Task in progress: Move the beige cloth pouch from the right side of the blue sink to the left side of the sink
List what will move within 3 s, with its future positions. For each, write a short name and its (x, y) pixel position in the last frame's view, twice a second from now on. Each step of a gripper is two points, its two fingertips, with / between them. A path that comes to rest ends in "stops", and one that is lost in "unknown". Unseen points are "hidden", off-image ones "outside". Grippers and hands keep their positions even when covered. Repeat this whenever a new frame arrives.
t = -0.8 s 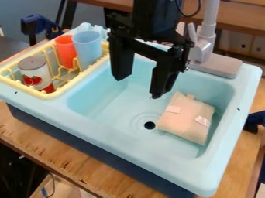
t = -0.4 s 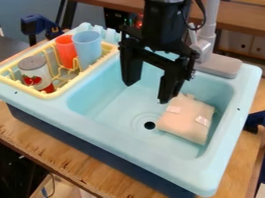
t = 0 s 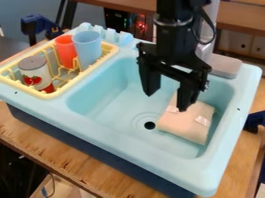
beige cloth pouch: (186, 118) (186, 118) (186, 118) (184, 121) (174, 121) (148, 106) (133, 103)
black robot gripper: (151, 95)/(182, 110) (162, 98)/(192, 113) (174, 110)/(203, 126) (170, 115)/(197, 131) (159, 117)/(186, 134) (134, 101)/(159, 117) (119, 91)/(143, 108)

